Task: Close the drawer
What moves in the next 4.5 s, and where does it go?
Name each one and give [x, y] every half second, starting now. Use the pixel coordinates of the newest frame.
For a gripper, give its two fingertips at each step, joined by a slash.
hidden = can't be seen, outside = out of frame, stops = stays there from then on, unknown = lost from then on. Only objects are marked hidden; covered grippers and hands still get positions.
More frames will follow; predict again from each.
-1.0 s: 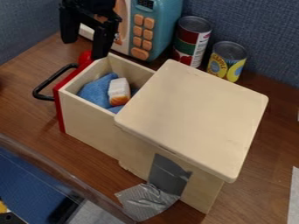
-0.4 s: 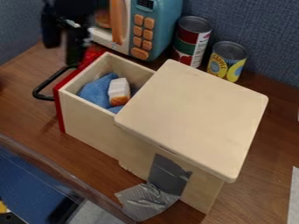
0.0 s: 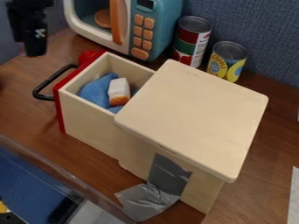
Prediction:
wooden drawer with red front: [110, 104] [110, 104] [110, 104] [112, 105] [119, 108] [131, 114] [151, 123] [168, 131] [178, 136] [178, 136]
black robot gripper: [36, 55]/[25, 41] [28, 67]/[37, 44] [30, 80]/[46, 54] [33, 91]/[55, 61] [38, 93]/[59, 62] [49, 97]/[70, 66] [65, 105]/[86, 72] [79, 116]/[101, 79] [87, 132]/[110, 94] [74, 102]/[97, 65]

